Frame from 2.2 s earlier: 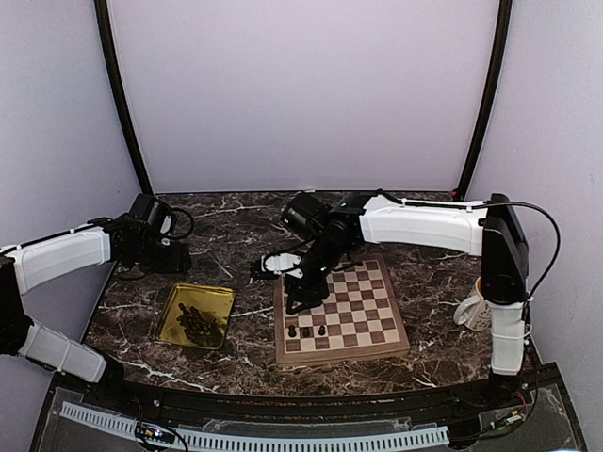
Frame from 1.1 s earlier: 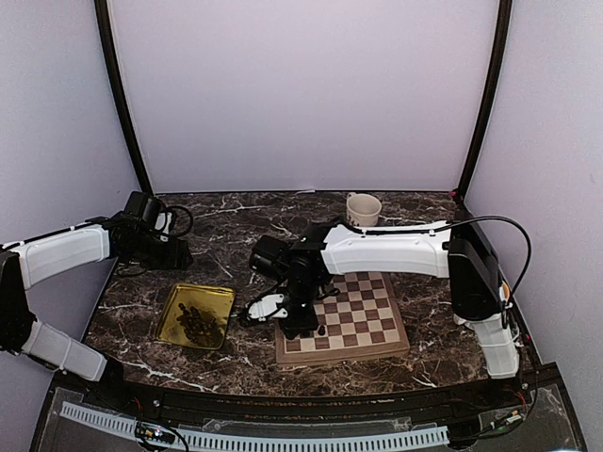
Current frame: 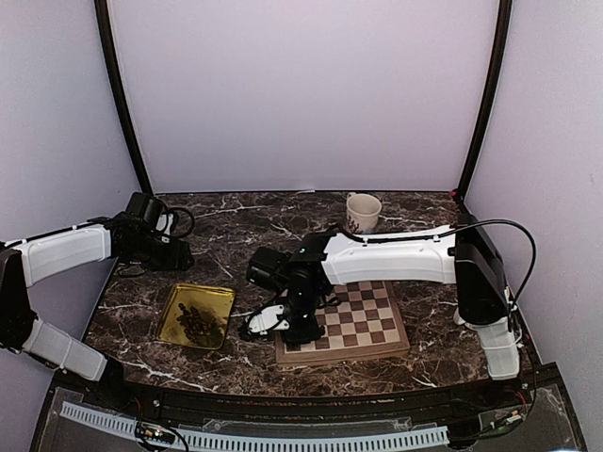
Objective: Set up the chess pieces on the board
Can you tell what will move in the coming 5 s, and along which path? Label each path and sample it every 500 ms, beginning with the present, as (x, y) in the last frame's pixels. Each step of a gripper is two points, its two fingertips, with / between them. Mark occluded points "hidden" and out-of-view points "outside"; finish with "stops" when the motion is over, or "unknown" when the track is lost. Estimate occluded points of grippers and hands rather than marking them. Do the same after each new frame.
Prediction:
slim black chess piece: (184, 309) (184, 309) (184, 309) (184, 309) (184, 307) (188, 295) (210, 275) (264, 277) (317, 307) (329, 330) (321, 338)
robot's left gripper: (172, 263)/(194, 262) (173, 264)/(194, 262) (167, 280)/(182, 278) (172, 301)/(185, 300) (179, 310)/(188, 310) (182, 293)/(187, 293) (198, 280)/(203, 281) (263, 267)/(268, 269) (318, 304)/(321, 308) (329, 330)/(331, 335) (319, 336)/(321, 342)
robot's right gripper: (292, 348)/(290, 340) (291, 344)/(288, 331) (346, 294)/(346, 282) (365, 289)/(365, 277) (364, 289)/(365, 276) (365, 289)/(365, 276) (365, 290)/(365, 277) (372, 278)/(374, 266) (383, 261)/(387, 251) stops

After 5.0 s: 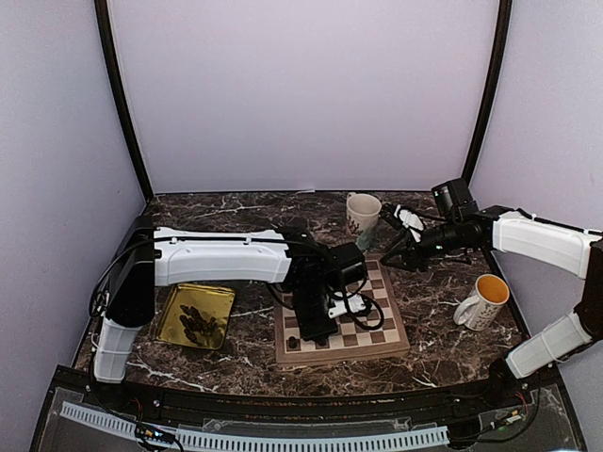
slim black chess piece: (321, 338) (321, 338) (320, 338) (320, 338) (320, 338) (320, 338) (320, 338) (320, 338) (322, 336) (330, 333) (336, 338)
robot's left gripper: (319, 336)/(321, 342) (318, 335)/(321, 344) (318, 335)/(321, 344) (319, 334)/(322, 344) (315, 310)/(322, 325) (222, 272)/(237, 279) (188, 241)/(207, 245) (190, 245)/(206, 249) stops
robot's right gripper: (382, 261)/(386, 251) (382, 262)/(386, 252) (382, 262)/(386, 252) (382, 262)/(386, 252) (382, 263)/(385, 253) (379, 271)/(382, 260) (333, 315)/(330, 298) (324, 340)/(320, 327) (321, 338)/(320, 334) (334, 331)/(333, 327) (337, 339)/(336, 336)

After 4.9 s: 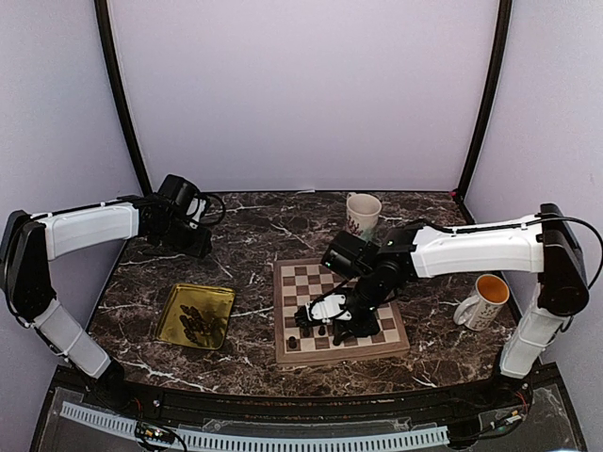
tall black chess piece: (196, 314) (196, 314) (196, 314) (196, 314) (196, 314) (203, 307) (230, 289) (299, 290) (342, 308) (351, 325) (350, 335)
robot's left gripper: (194, 245)/(210, 249) (194, 245)/(210, 249) (191, 266)/(204, 267) (192, 302)/(202, 304) (188, 313)/(199, 316) (207, 301)/(213, 304) (228, 286)/(234, 288) (306, 278)/(310, 283) (347, 302)/(349, 308) (352, 327)/(353, 334) (351, 331)/(352, 338)
robot's right gripper: (337, 339)/(336, 336) (338, 343)/(335, 333) (361, 303)/(360, 290) (370, 298)/(370, 287) (370, 300)/(370, 289) (370, 301)/(371, 290) (370, 301)/(371, 290) (383, 282)/(385, 273) (396, 268)/(401, 260) stops

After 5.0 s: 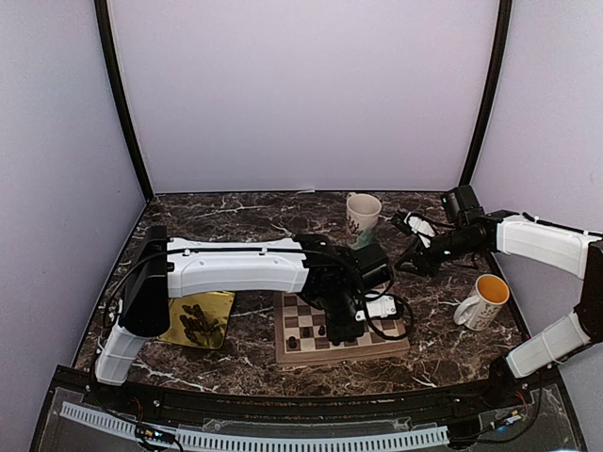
robot's left gripper: (351, 331)/(352, 338) (349, 332)/(350, 342) (350, 335)/(351, 343) (352, 334)/(353, 343) (352, 330)/(354, 341) (347, 324)/(349, 340) (265, 237)/(297, 270) (167, 227)/(205, 233) (168, 223)/(205, 222) (179, 222)/(215, 225) (185, 227)/(218, 232)
robot's right gripper: (397, 266)/(401, 258) (396, 267)/(401, 259) (396, 267)/(400, 259) (396, 269)/(400, 261) (395, 271)/(400, 262) (395, 272)/(399, 264) (383, 288)/(385, 280) (369, 323)/(369, 320) (361, 341)/(361, 339) (354, 339)/(354, 337) (360, 340)/(358, 329)

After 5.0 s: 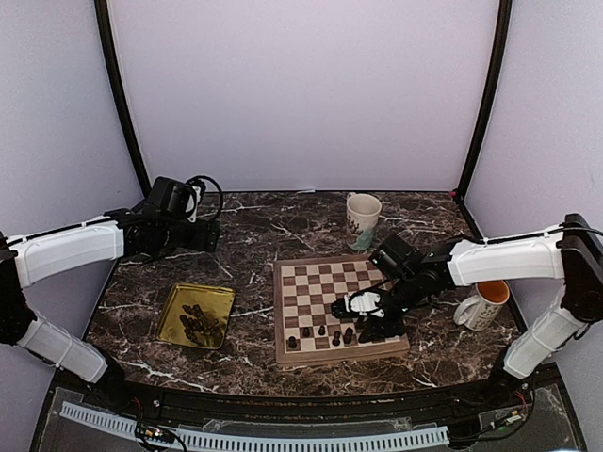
black chess piece: (198, 311) (198, 311) (198, 311) (198, 311) (198, 311) (198, 311) (198, 311) (198, 311) (198, 310) (205, 301) (214, 298)
robot's left gripper: (186, 227)/(219, 233) (189, 228)/(221, 235) (192, 230)/(223, 237) (194, 232)/(224, 240) (195, 232)/(225, 239) (195, 234)/(224, 240) (176, 268)/(199, 270) (181, 300)/(198, 302) (191, 305)/(202, 307) (199, 302)/(204, 303) (213, 287)/(218, 288)
robot's right gripper: (361, 341)/(358, 328) (354, 338)/(350, 323) (349, 335)/(347, 327) (351, 334)/(349, 329) (352, 335)/(350, 327) (357, 336)/(354, 324) (376, 307)/(376, 295) (378, 300)/(379, 287) stops

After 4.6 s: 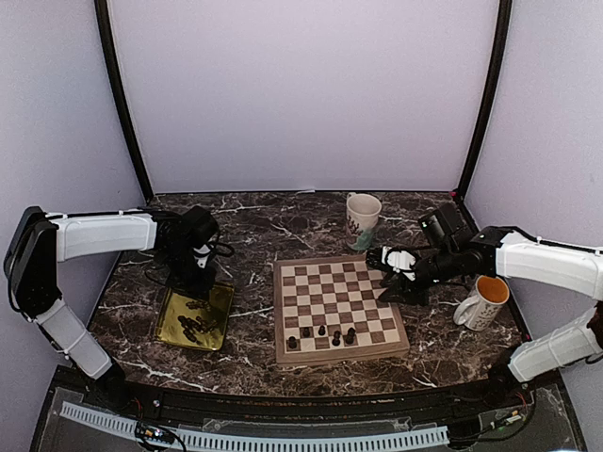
black chess piece: (205, 299) (215, 297) (233, 295) (280, 296) (308, 324) (309, 337) stops
gold square tray: (195, 315) (199, 320) (203, 325) stops
robot's left gripper: (202, 298)/(207, 299) (213, 287)/(218, 289) (224, 292)/(228, 293) (284, 296)/(287, 299) (306, 321)/(307, 325) (307, 338)/(308, 342) (307, 337)/(308, 341) (307, 336)/(308, 344) (307, 329)/(310, 340) (236, 262)/(251, 275) (214, 304)/(228, 312)

